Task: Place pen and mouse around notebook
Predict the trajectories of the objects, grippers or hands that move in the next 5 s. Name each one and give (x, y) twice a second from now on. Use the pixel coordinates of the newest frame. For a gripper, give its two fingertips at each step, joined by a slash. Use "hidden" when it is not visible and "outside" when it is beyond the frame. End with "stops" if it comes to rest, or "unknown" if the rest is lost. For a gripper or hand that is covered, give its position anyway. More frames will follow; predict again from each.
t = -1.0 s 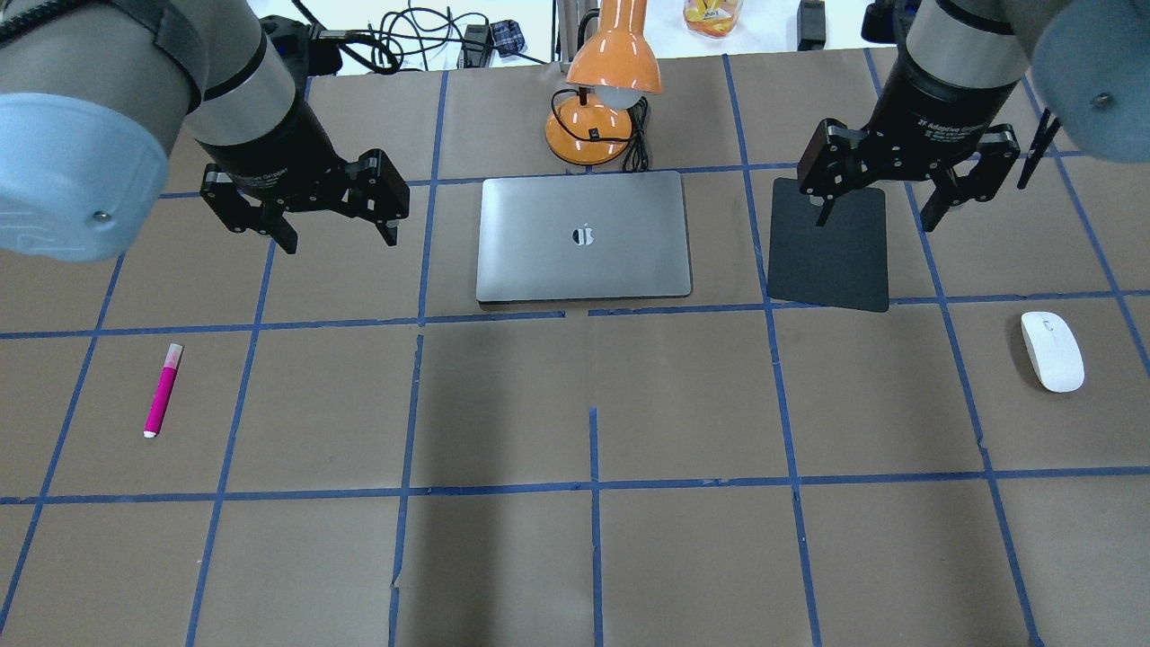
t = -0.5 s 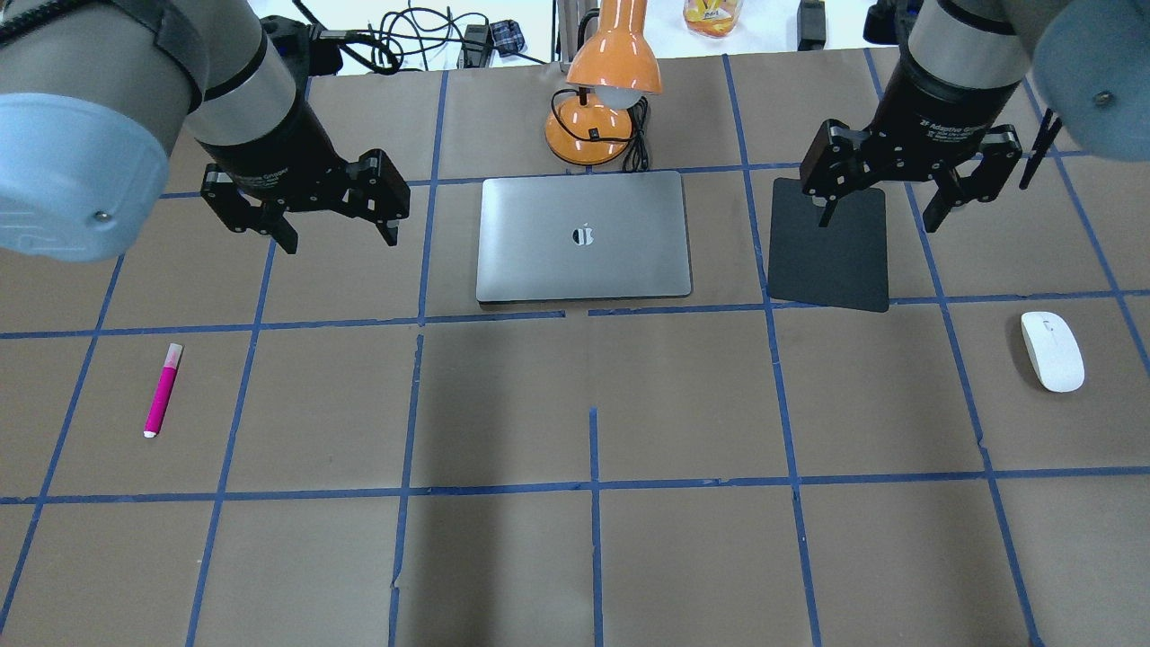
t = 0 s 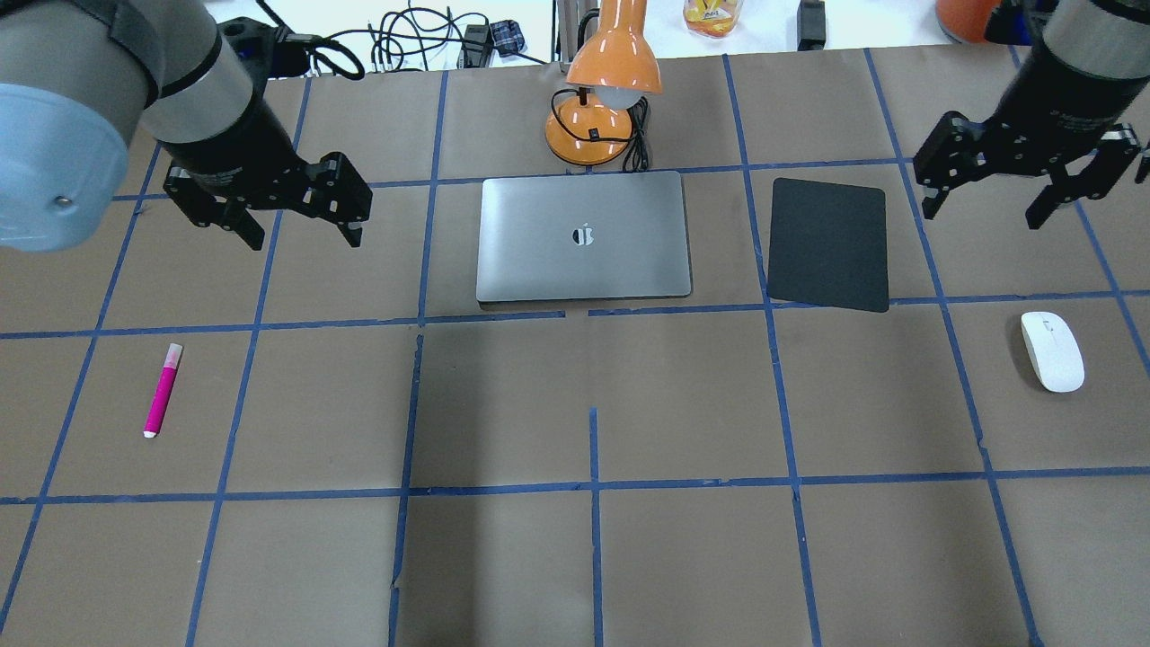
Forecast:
pink marker pen: (162, 390) (162, 390) (162, 390) (162, 390) (162, 390) (167, 392) (179, 396) (212, 393) (279, 383) (409, 380) (525, 381)
white computer mouse: (1051, 350) (1051, 350) (1051, 350) (1051, 350) (1051, 350) (1051, 350) (1052, 351) (1055, 351) (1058, 350) (1058, 322) (997, 268)
robot's left gripper: (265, 245)/(354, 241) (140, 282)/(216, 283) (114, 324)/(181, 325) (127, 360)/(187, 362) (155, 380)/(198, 380) (169, 383)/(190, 382) (179, 389)/(190, 389) (183, 391)/(195, 389) (247, 375)/(259, 370) (396, 376)/(406, 367) (524, 391)/(528, 380)
robot's right gripper: (927, 214)/(1023, 223) (1048, 245)/(1138, 249) (1066, 282)/(1143, 280) (1039, 310)/(1108, 308) (1022, 330)/(1089, 326) (1016, 339)/(1081, 334) (1021, 346)/(1078, 343) (1023, 348)/(1078, 346) (1030, 347)/(1073, 345) (1033, 318)/(1078, 317) (961, 255)/(1006, 256)

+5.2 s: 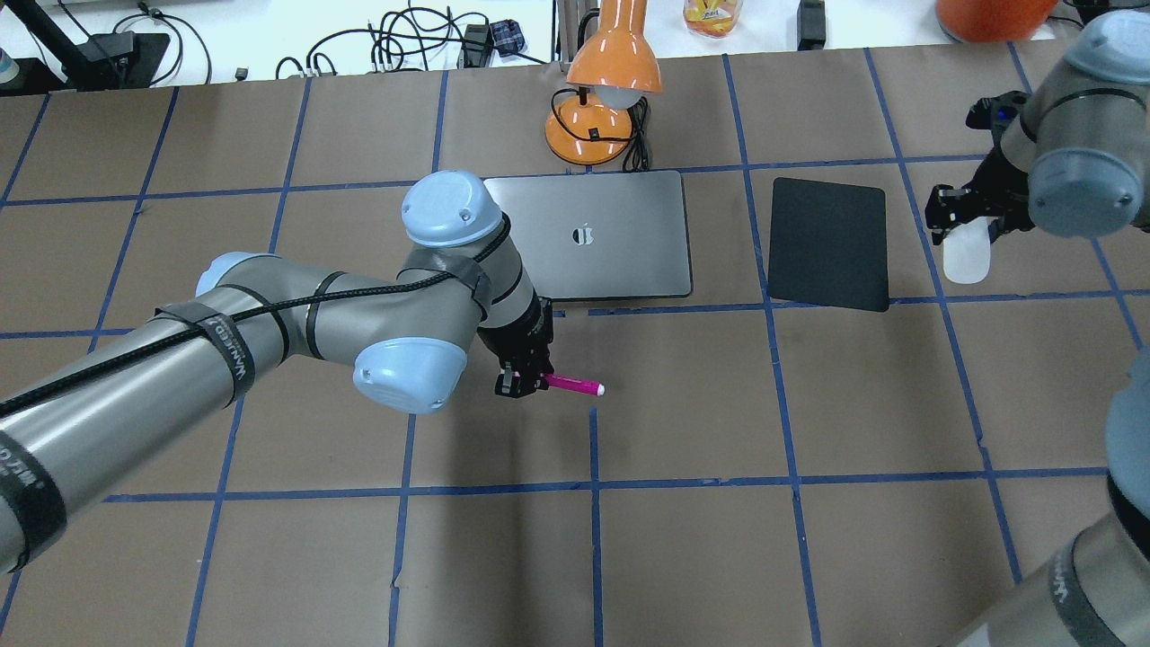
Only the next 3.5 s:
pink marker pen: (559, 381) (566, 372) (574, 363) stops
white computer mouse: (967, 248) (905, 239) (843, 230) (827, 228) stops
robot's left gripper: (544, 383)/(548, 373) (563, 363)/(566, 352) (551, 360)/(561, 327) (465, 334)/(511, 282) (343, 327)/(422, 289) (282, 314)/(374, 303) (275, 251)/(367, 248) (276, 217)/(367, 214)
robot's right gripper: (926, 236)/(970, 238) (850, 209)/(890, 213) (812, 222)/(851, 226) (803, 221)/(848, 226) (809, 200)/(873, 206) (841, 194)/(922, 201) (833, 233)/(924, 238) (812, 233)/(907, 243)

